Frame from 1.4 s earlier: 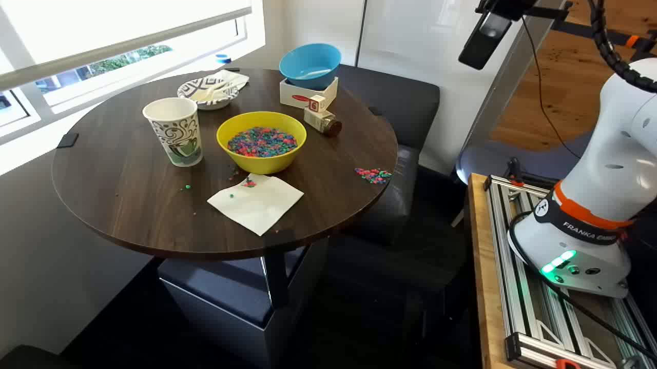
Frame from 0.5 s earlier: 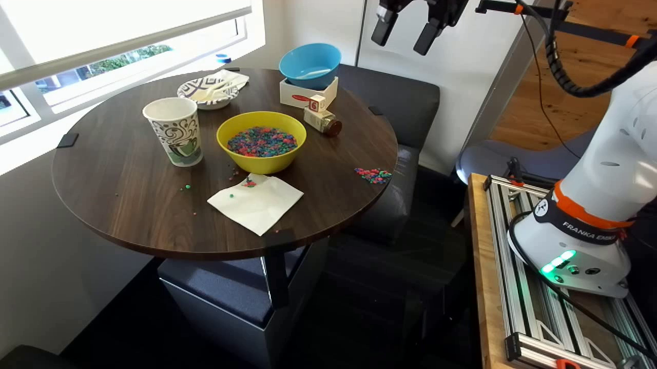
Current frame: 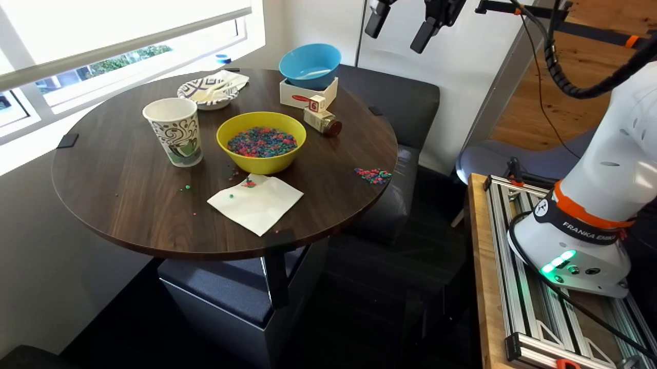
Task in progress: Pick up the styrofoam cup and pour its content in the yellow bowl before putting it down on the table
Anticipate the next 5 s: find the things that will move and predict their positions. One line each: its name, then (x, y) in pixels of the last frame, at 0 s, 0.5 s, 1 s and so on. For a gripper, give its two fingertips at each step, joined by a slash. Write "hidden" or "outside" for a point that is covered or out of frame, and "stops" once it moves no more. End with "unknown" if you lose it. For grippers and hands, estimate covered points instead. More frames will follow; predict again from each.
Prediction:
gripper: (414, 51)/(374, 38) (378, 58)/(319, 39) (353, 67)/(288, 49) (346, 74)/(289, 61) (336, 73)/(284, 60) (330, 69)/(277, 55) (278, 60)/(223, 50) (238, 67)/(180, 58) (225, 93)/(169, 84) (216, 117)/(179, 112) (197, 122)/(186, 121)

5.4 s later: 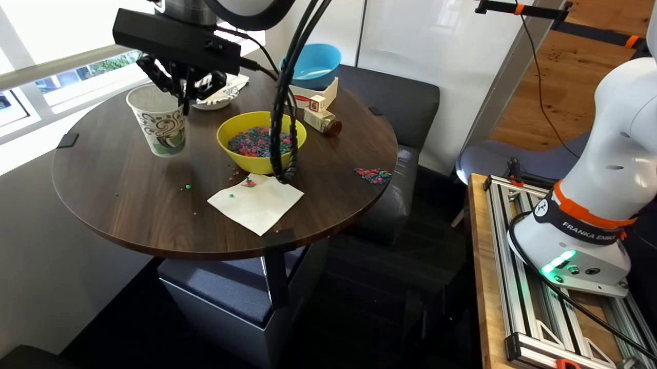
patterned white cup: (159, 119) (192, 59) (239, 56) (280, 56) (289, 71) (281, 80) (290, 71) (304, 57) hidden (268, 33) (263, 29)
gripper: (185, 112)/(184, 112) (222, 40)/(220, 40) (288, 33)/(287, 33) (299, 27)/(298, 28) (298, 45)/(297, 46) (284, 51)/(284, 52) (296, 41)/(295, 43) (297, 30)/(297, 32) (272, 19)/(272, 21) (249, 11)/(249, 13) (236, 2)/(237, 3)

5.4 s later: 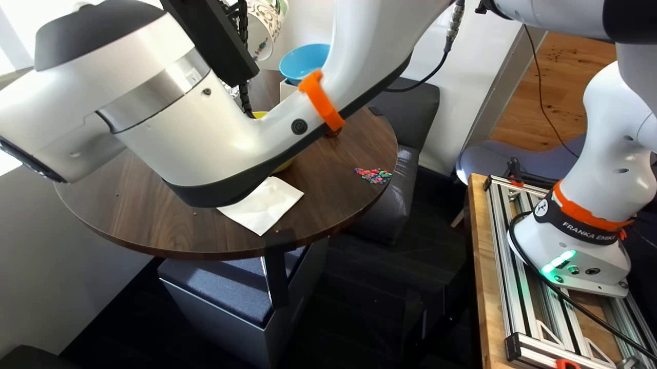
patterned white cup: (259, 26) (254, 17) hidden (316, 0) (312, 21) (302, 41) (282, 46) (256, 46) (241, 54) (210, 68) (174, 83)
gripper: (235, 4)/(236, 5) outside outside outside outside (299, 9)/(298, 11) (290, 20)/(289, 21) (272, 18)/(271, 19) (255, 32)/(253, 33) (229, 40)/(227, 40) (172, 67)/(171, 67)

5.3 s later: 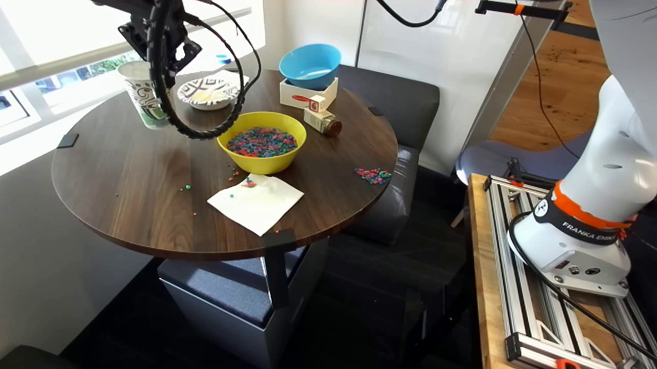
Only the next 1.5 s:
patterned white cup: (150, 93) (154, 111) (168, 117) (168, 117)
gripper: (171, 85)/(170, 85) (174, 101)/(173, 101) (196, 110)/(182, 109) (195, 57)/(152, 44)

